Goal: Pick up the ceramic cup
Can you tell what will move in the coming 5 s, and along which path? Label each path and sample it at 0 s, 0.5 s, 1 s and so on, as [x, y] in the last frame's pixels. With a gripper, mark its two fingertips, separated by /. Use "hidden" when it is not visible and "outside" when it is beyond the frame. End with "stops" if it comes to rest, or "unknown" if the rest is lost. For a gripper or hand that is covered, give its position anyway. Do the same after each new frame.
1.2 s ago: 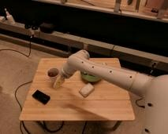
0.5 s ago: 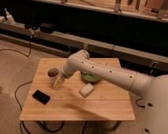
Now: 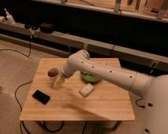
robot's right gripper: [63, 72]/[57, 88] [63, 72]/[57, 87] [63, 72]/[57, 87] [63, 72]/[57, 87] [69, 66]/[60, 80] [73, 60]/[61, 71] [74, 60]/[60, 69] [76, 61]/[61, 68] [72, 68]/[56, 73] [71, 66]/[55, 70] [71, 67]/[56, 71]

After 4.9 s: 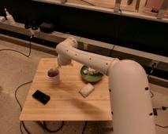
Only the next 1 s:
robot's right gripper: [72, 67]/[56, 71] [71, 70]/[56, 73] [65, 74]/[58, 76]

